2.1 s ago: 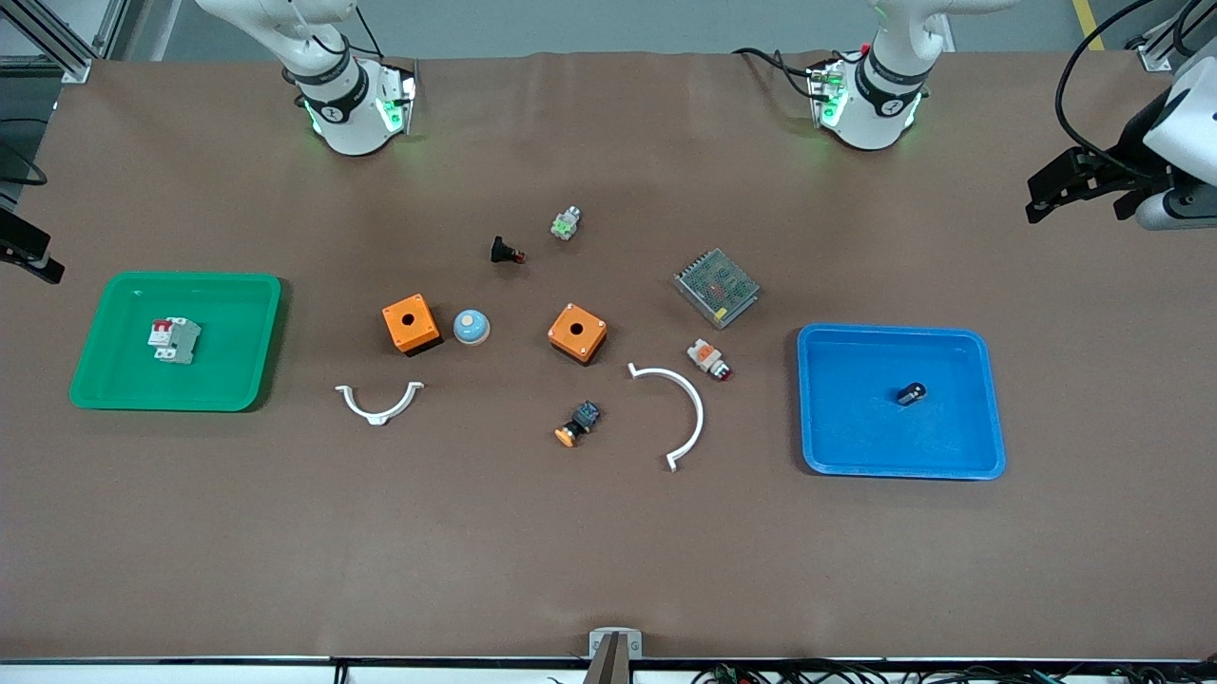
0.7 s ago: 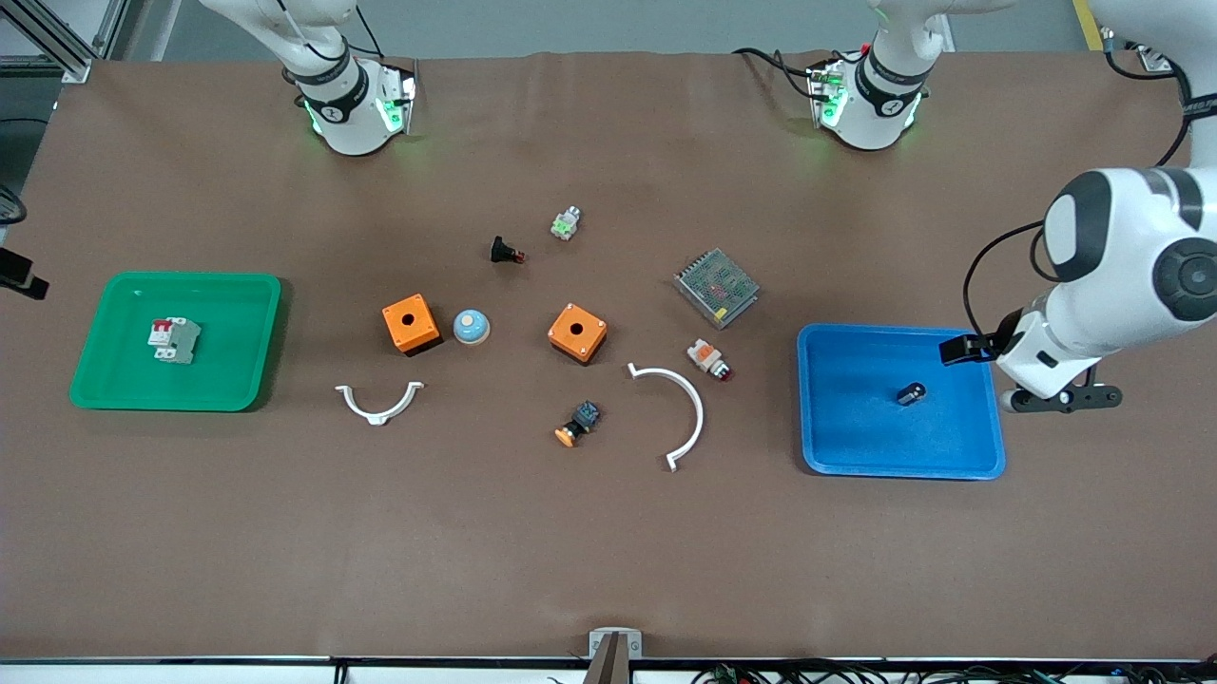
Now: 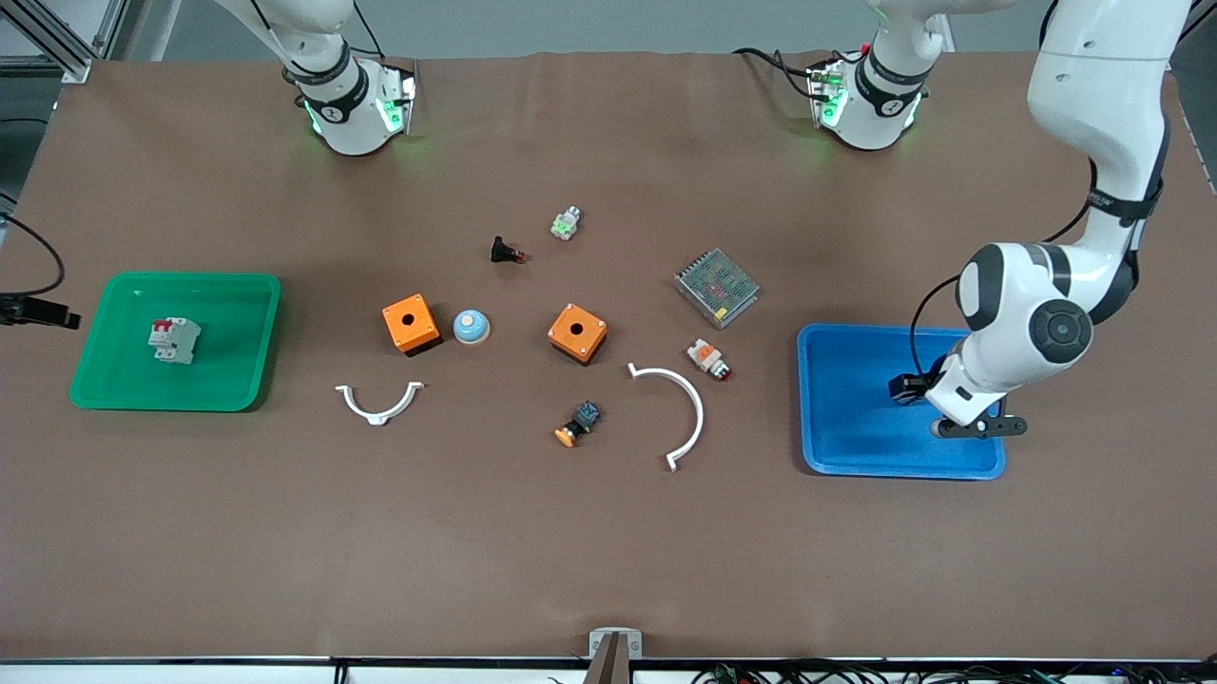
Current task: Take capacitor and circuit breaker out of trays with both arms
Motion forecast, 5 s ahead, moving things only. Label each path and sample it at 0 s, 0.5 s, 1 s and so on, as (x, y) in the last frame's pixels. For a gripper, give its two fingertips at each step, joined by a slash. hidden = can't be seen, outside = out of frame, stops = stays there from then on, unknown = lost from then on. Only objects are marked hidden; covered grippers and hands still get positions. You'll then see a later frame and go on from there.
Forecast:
black cylindrical capacitor: (911, 393) (911, 393) (900, 391) (847, 377) (794, 364) (736, 348) (660, 321) hidden hidden (646, 325) (646, 325)
white and red circuit breaker: (173, 340) (173, 340) (173, 340) (173, 340) (173, 340) (172, 340) (170, 338) (145, 335) (257, 338) (408, 344) (478, 357)
robot's left gripper: (898, 395)/(944, 393) (891, 397)/(927, 396) (896, 397)/(914, 396) (894, 400)/(913, 400) (816, 383)/(835, 381) (732, 350)/(750, 345) (665, 322)/(682, 315) (634, 324)/(649, 316) (632, 334)/(658, 320) (690, 392)/(734, 365) (871, 400)/(928, 379)
robot's right gripper: (9, 317)/(70, 321) (81, 326)/(134, 329) (124, 326)/(173, 329) (140, 328)/(183, 329) (144, 331)/(181, 332) (152, 334)/(180, 335) (157, 333)/(177, 333) (114, 330)/(138, 328) (251, 331)/(277, 331) (403, 335)/(427, 336) (472, 347)/(494, 350)

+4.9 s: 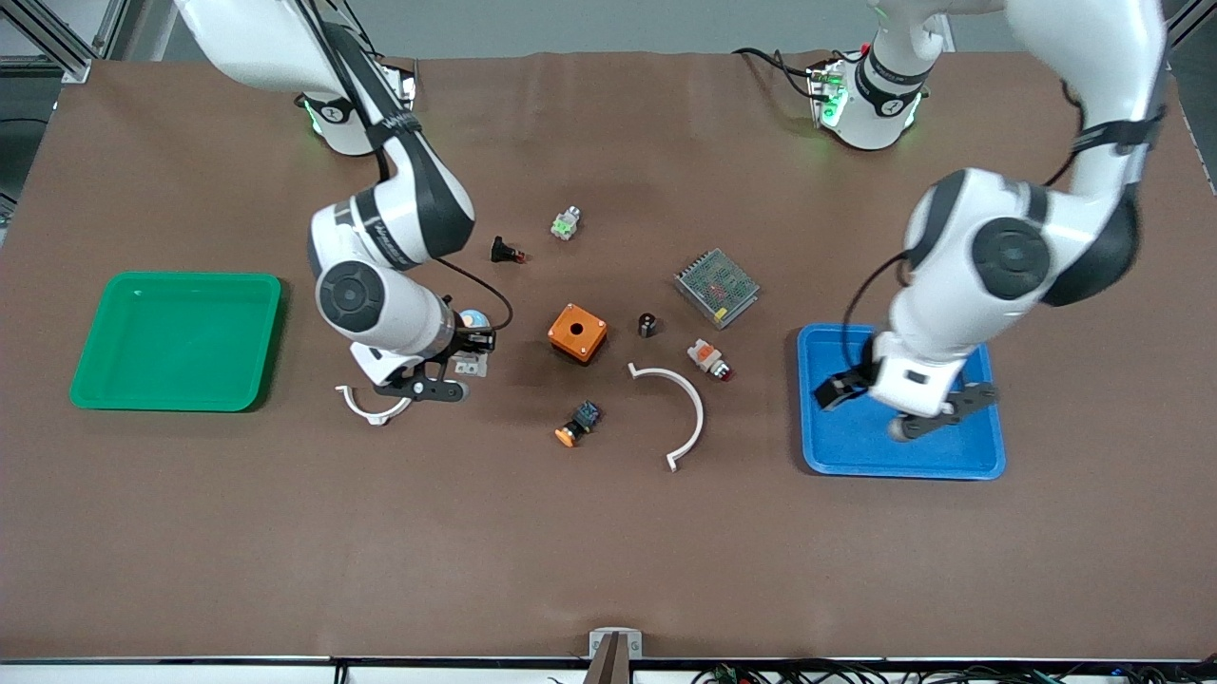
white and red circuit breaker: (470, 355) (502, 361) stops
robot's left gripper: (830, 405)/(884, 381) (992, 392)/(1060, 378) (1047, 339)/(1125, 326) (1052, 273)/(1133, 260) (1042, 258)/(1121, 245) (1042, 263)/(1121, 250) (1036, 272)/(1114, 260) (1030, 272)/(1107, 261) stops
robot's right gripper: (460, 346)/(483, 348) (492, 352)/(513, 355) (487, 354)/(516, 359) (429, 308)/(484, 318) (272, 271)/(330, 274) (119, 255)/(186, 258) (58, 239)/(134, 241) (41, 241)/(119, 244) stops

